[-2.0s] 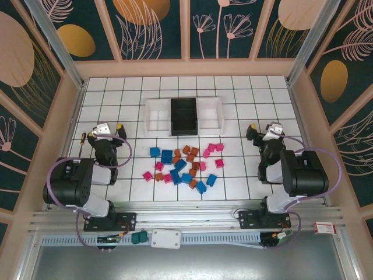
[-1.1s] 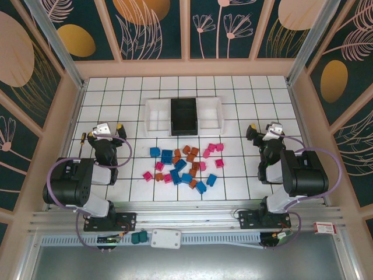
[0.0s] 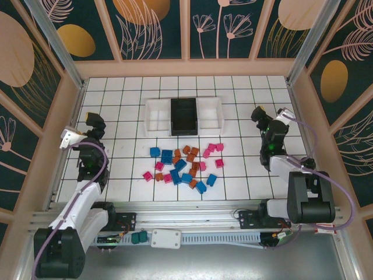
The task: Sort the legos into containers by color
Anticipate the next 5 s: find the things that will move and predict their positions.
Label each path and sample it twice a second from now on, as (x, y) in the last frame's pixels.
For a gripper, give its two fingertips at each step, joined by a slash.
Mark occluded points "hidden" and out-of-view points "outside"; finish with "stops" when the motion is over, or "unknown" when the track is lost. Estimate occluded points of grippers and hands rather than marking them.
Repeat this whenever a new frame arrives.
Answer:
pink lego brick: (219, 163) hidden hidden hidden hidden (209, 121) stops
blue lego brick: (155, 152) (155, 152) (155, 152) (155, 152) (155, 152) (155, 152) hidden hidden hidden hidden (160, 118)
robot's left gripper: (78, 131)/(88, 114) (105, 128)/(115, 115) (132, 139)/(145, 131) (132, 139)/(146, 130) (131, 141)/(145, 133) (131, 149)/(145, 141) (139, 159)/(151, 155) (143, 151)/(157, 149) (147, 150)/(159, 149) (150, 139)/(157, 138) (146, 112)/(155, 110)
robot's right gripper: (262, 108)/(278, 118) (224, 128)/(239, 134) (213, 157)/(227, 157) (212, 163)/(223, 162) (211, 150)/(217, 149) (208, 114)/(214, 115) (203, 109)/(216, 111) (206, 121)/(218, 122) (207, 122)/(220, 123) (210, 124)/(223, 125) (211, 134)/(223, 135)

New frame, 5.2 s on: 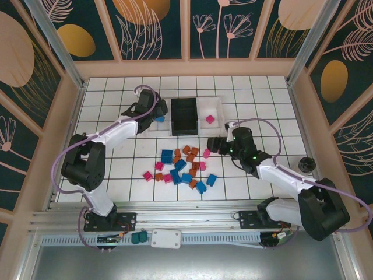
orange lego brick: (186, 150) hidden hidden hidden hidden hidden hidden (189, 111) stops
robot's left gripper: (146, 109)/(161, 105) (140, 121)/(158, 115) (128, 141)/(145, 134) (127, 142)/(145, 135) (127, 142)/(145, 135) (127, 143)/(145, 136) (129, 147)/(147, 140) (132, 149)/(150, 143) (134, 151)/(152, 144) stops
robot's right gripper: (209, 141)/(221, 141) (188, 151)/(200, 148) (183, 147)/(193, 142) (182, 152)/(191, 145) (184, 151)/(189, 147) (182, 120)/(187, 117) (178, 110)/(190, 107) (197, 140)/(209, 137) (197, 166)/(208, 164) (200, 165)/(207, 164) (203, 163)/(208, 162)

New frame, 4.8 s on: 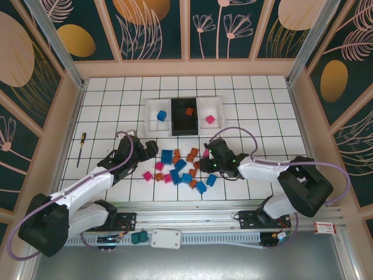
pink lego brick: (210, 119) (210, 119) hidden hidden hidden hidden (212, 118) (212, 118) (212, 114) (213, 111) (213, 110)
pink lego brick: (147, 176) (147, 176) (147, 176) (147, 176) hidden hidden hidden hidden hidden (213, 125) (213, 125)
orange lego brick: (159, 177) (159, 177) (159, 177) (159, 177) (160, 180) (162, 184) (163, 187) stops
robot's left gripper: (135, 152)/(153, 145) (136, 152)/(153, 145) (136, 151)/(153, 145) (138, 162)/(155, 156) (140, 175)/(153, 172) (141, 175)/(150, 172) (157, 159)/(162, 158) (202, 111)/(206, 110) (208, 100)/(220, 100) (191, 103)/(210, 103) (161, 140)/(178, 139)
robot's right gripper: (202, 164)/(207, 163) (204, 149)/(209, 148) (204, 115)/(212, 115) (198, 115)/(208, 114) (200, 123)/(211, 123) (202, 122)/(213, 122) (210, 127)/(221, 127) (218, 138)/(229, 139) (216, 146)/(227, 147) (207, 171)/(218, 169) (205, 176)/(217, 175)

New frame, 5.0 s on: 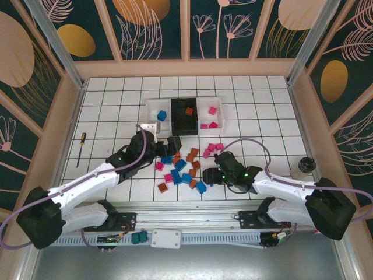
blue lego brick: (161, 116) (161, 116) (161, 116) (161, 116) (157, 120) (156, 121) (156, 121) hidden (156, 121) hidden (156, 121)
blue lego brick: (212, 180) (212, 180) hidden hidden hidden (163, 114) (163, 114) hidden (163, 114) hidden (163, 114)
pink lego brick: (159, 166) (159, 166) (159, 166) (159, 166) hidden hidden hidden hidden (214, 119) stops
robot's left gripper: (161, 140)/(179, 139) (152, 144)/(170, 142) (145, 148)/(164, 145) (140, 158)/(159, 153) (147, 165)/(162, 163) (152, 166)/(163, 166) (159, 159)/(165, 159) (201, 110)/(206, 110) (211, 108)/(220, 109) (198, 103)/(217, 104) (161, 127)/(180, 127)
robot's right gripper: (205, 176)/(217, 175) (209, 175)/(215, 175) (198, 150)/(204, 149) (160, 110)/(165, 109) (155, 107)/(165, 106) (172, 116)/(181, 114) (184, 120)/(193, 119) (212, 142)/(222, 142) (214, 152)/(224, 152) (198, 180)/(208, 176) (194, 189)/(203, 183)

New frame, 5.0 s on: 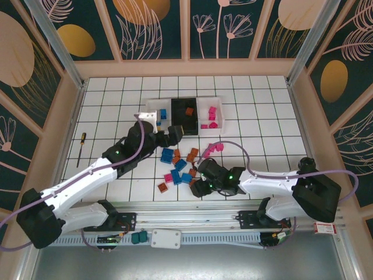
orange lego brick: (163, 187) (163, 187) (163, 187) (163, 187) hidden hidden hidden hidden hidden (186, 120) (185, 118)
robot's left gripper: (161, 127)/(180, 127) (146, 141)/(166, 139) (137, 154)/(157, 149) (140, 163)/(159, 159) (155, 172)/(171, 173) (157, 183)/(170, 185) (159, 184)/(167, 186) (172, 154)/(179, 155) (185, 115)/(192, 116) (179, 107)/(198, 106) (155, 129)/(174, 127)
robot's right gripper: (194, 189)/(203, 183) (197, 181)/(202, 178) (163, 119)/(168, 117) (149, 106)/(158, 104) (169, 116)/(178, 114) (180, 120)/(190, 119) (185, 119)/(194, 118) (196, 124)/(205, 124) (206, 141)/(215, 141) (199, 162)/(209, 160) (191, 189)/(201, 184)

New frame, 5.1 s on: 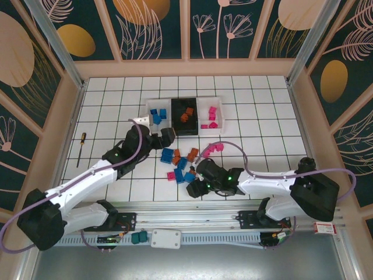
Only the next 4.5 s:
robot's left gripper: (152, 132)/(171, 130) (147, 139)/(166, 136) (143, 145)/(161, 140) (142, 150)/(160, 145) (156, 156)/(170, 155) (160, 155)/(169, 156) (153, 158)/(161, 157) (147, 158)/(166, 156) (147, 162)/(160, 161) (154, 137)/(163, 136)
robot's right gripper: (190, 189)/(199, 183) (192, 186)/(197, 183) (186, 137)/(192, 135) (177, 112)/(185, 111) (180, 113)/(190, 111) (189, 126)/(199, 124) (191, 123)/(202, 121) stops

